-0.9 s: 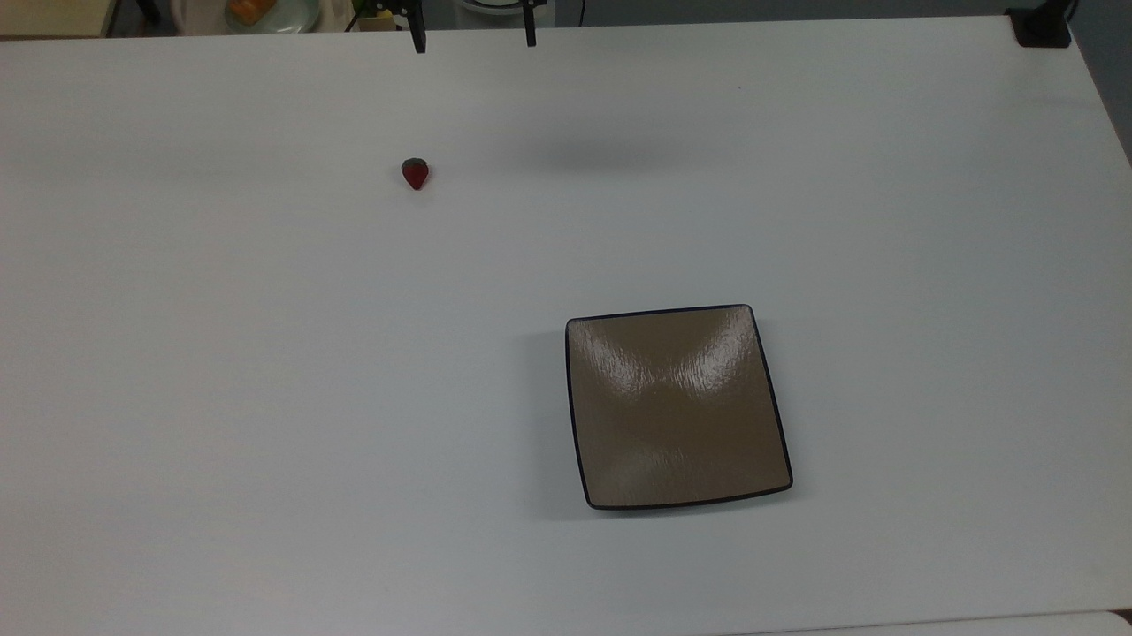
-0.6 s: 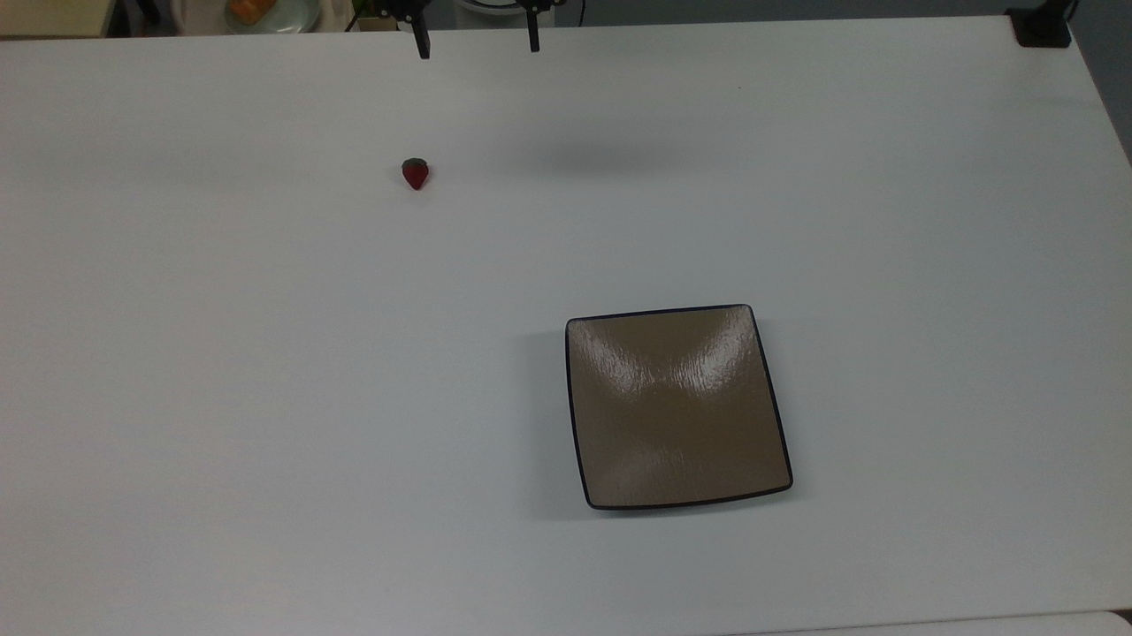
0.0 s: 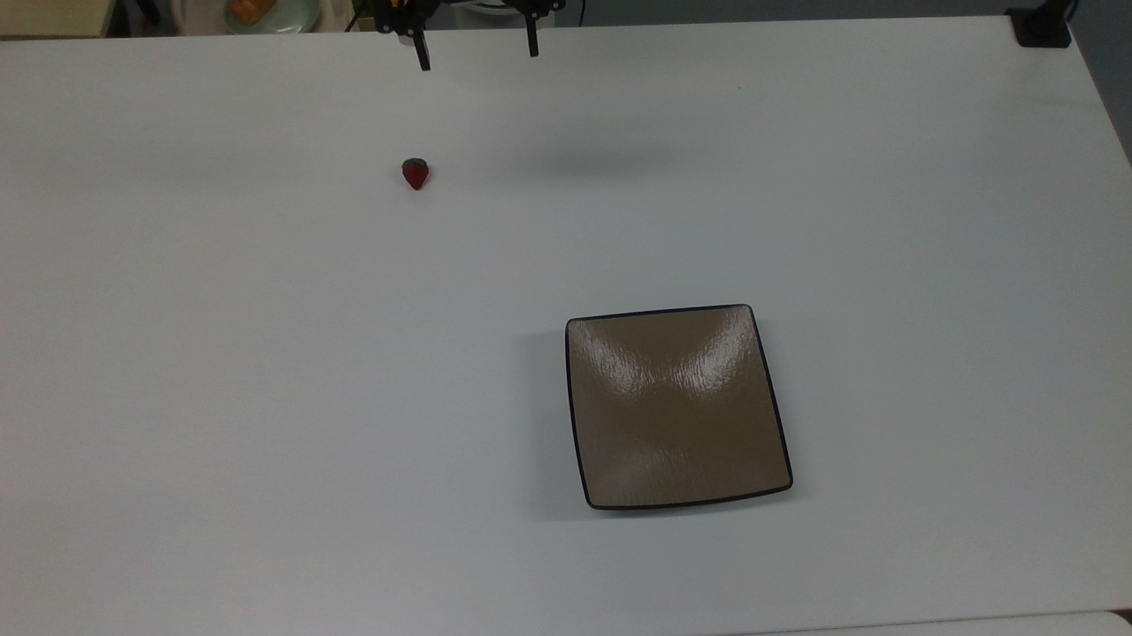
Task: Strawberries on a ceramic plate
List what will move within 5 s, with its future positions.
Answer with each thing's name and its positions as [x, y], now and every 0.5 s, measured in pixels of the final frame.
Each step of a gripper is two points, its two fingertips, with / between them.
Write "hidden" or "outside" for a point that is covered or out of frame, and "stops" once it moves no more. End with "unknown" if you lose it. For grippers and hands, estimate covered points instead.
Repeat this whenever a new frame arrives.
red strawberry: [416, 173] [416, 173] [416, 173] [416, 173] [416, 173] [415, 173] [413, 173] [407, 170] [393, 142] [402, 100] [458, 97]
black two-finger gripper: [426, 69]/[534, 57] [418, 83]/[516, 51] [390, 111]/[479, 78] [380, 157]/[460, 129] [368, 174]/[442, 150] [373, 193]/[443, 169] [389, 194]/[433, 180] [396, 188]/[424, 180] [383, 162]/[413, 155] [391, 123]/[425, 114] [447, 123]/[484, 113]

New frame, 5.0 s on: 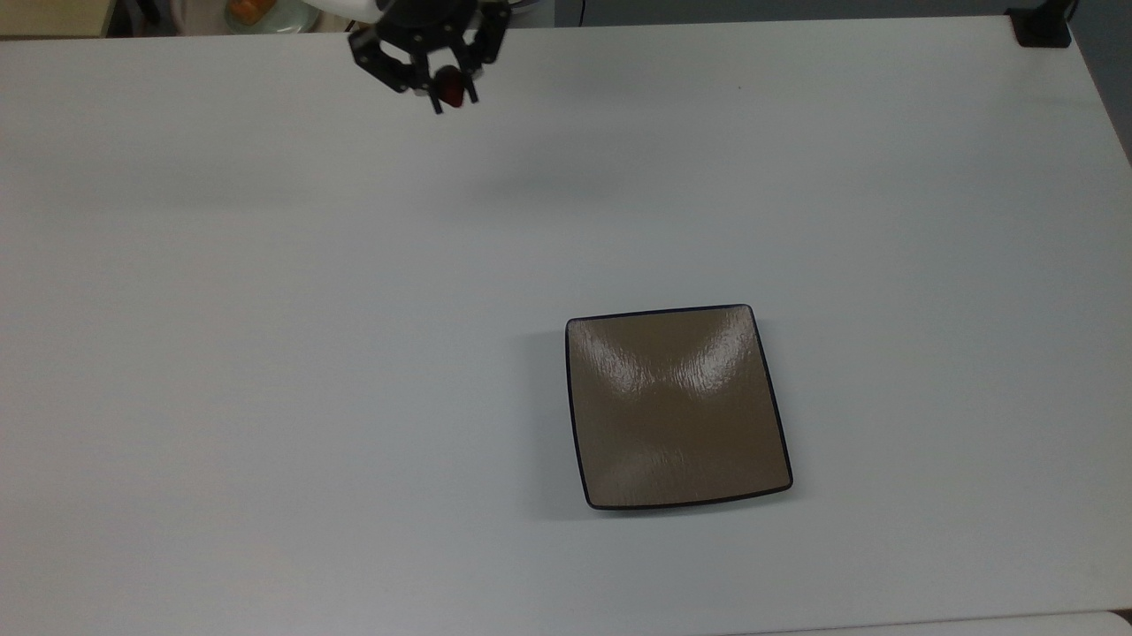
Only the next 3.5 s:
red strawberry: [449, 87] [557, 224] [624, 347] [641, 386] [684, 413] [673, 416] [683, 422] [685, 422]
black two-finger gripper: [439, 113]/[476, 102] [543, 248]/[580, 243] [608, 368]/[643, 363] [627, 406]/[660, 402] [612, 409]/[680, 400] [599, 383]/[694, 371] [553, 213]/[653, 205] [485, 64]/[592, 60]

